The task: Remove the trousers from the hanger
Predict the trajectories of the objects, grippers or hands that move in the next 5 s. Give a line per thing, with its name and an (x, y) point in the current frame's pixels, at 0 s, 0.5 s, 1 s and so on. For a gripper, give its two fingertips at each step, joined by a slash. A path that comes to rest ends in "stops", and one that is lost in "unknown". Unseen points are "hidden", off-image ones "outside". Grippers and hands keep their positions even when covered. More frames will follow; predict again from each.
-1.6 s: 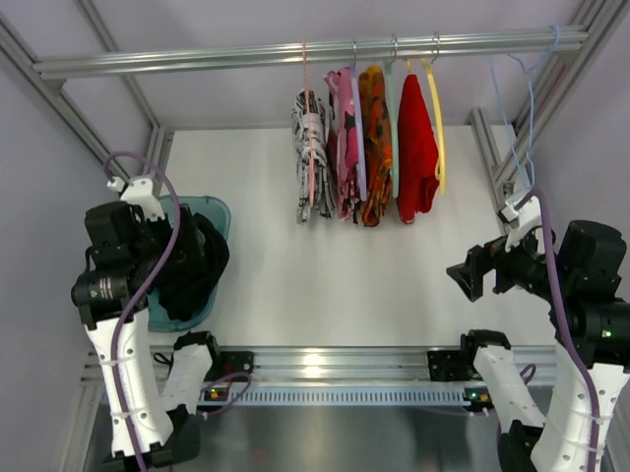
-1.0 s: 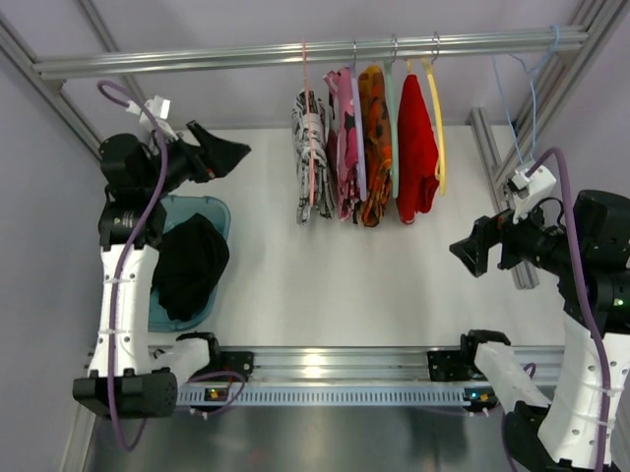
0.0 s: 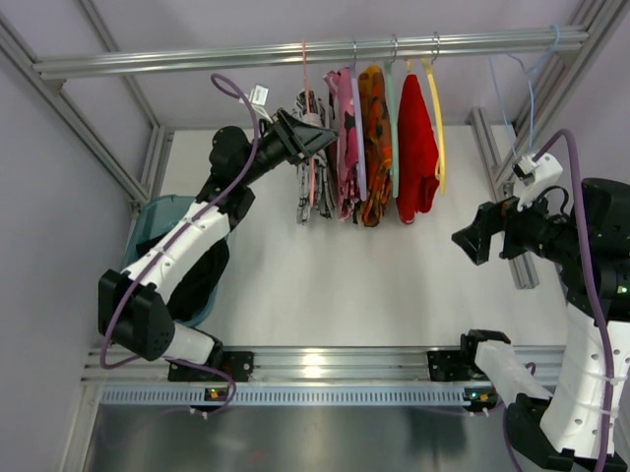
black and white newsprint trousers: (314, 155) (315, 136) (307, 135) (289, 161) (286, 168) (284, 173) (285, 176) (302, 186) (304, 193) (301, 186) (299, 178)
pink wire hanger: (309, 128) (308, 117) (297, 128) (275, 162) (270, 166) (269, 171) (274, 176) (289, 179) (285, 174) (280, 164) (274, 162)
robot's left gripper: (333, 134)/(337, 132) (338, 119)/(338, 119) (322, 145)/(322, 145) (299, 178)/(299, 178) (291, 180)/(291, 180) (292, 184)/(293, 184) (273, 180)/(286, 191) (234, 210)/(262, 238) (260, 213)/(285, 243) (260, 187)/(288, 210) (256, 187)/(285, 208)
robot's right gripper: (454, 235)/(491, 221) (447, 234)/(481, 219) (440, 194)/(469, 182) (380, 129)/(405, 118) (275, 154)/(298, 145) (246, 158)/(258, 156) (251, 167)/(251, 167) (268, 162)/(268, 162) (266, 153)/(266, 153) (258, 147)/(258, 147) (252, 145)/(252, 145)

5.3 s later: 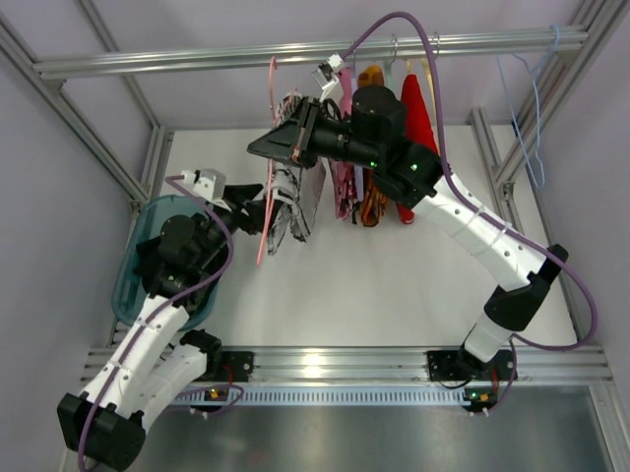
black and white newsprint trousers: (296, 173) (287, 167) (246, 158) (180, 123) (131, 206) (160, 242) (183, 254) stops
pink wire hanger: (271, 163) (279, 170) (306, 181) (311, 196) (321, 206) (331, 218) (332, 224) (312, 251) (287, 270) (284, 257) (280, 247)
robot's left gripper: (260, 184)/(283, 196) (266, 183)/(267, 183) (240, 134)/(241, 134) (148, 89)/(150, 90) (70, 212)/(72, 211) (128, 240)/(130, 240) (167, 225)/(206, 232) (219, 217)/(248, 254) (241, 218)/(256, 248) (252, 240)/(252, 241) (246, 233)/(246, 234)
robot's right gripper: (249, 148)/(249, 148) (258, 153)/(258, 153) (294, 182)/(294, 182) (296, 196)/(296, 196) (314, 221)/(314, 221) (326, 236)/(326, 236) (333, 239)/(333, 239) (313, 260)/(313, 260) (275, 284)/(275, 284) (272, 272)/(276, 261) (313, 245)/(326, 216)

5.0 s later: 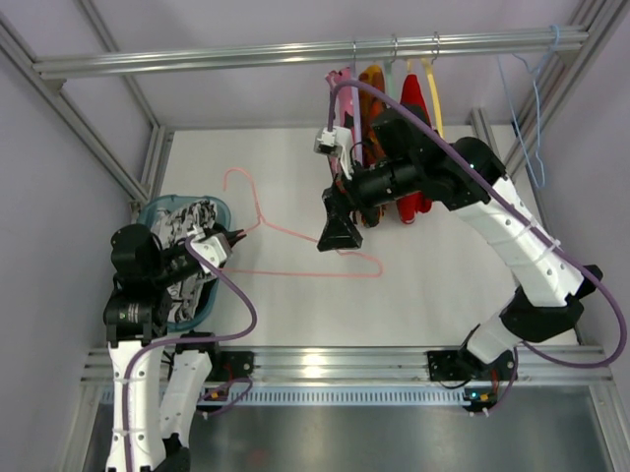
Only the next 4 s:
pink wire hanger: (280, 247) (278, 242) (279, 242) (312, 198) (471, 163) (512, 172) (508, 149) (507, 130) (505, 111)
robot's left gripper: (244, 232)/(245, 233) (241, 226)/(242, 227) (235, 213)/(245, 233) (217, 158)/(247, 199) (226, 146)/(250, 160) (220, 169)/(249, 177) (209, 199)/(242, 209) (208, 203)/(241, 212) (209, 212)/(242, 218)
robot's right gripper: (318, 248)/(330, 218) (326, 268)/(328, 263) (330, 262)/(330, 262) (370, 235)/(370, 235) (487, 233)/(487, 233) (512, 246)/(512, 246) (520, 177)/(520, 177) (522, 152)/(522, 152) (515, 173)/(529, 173)

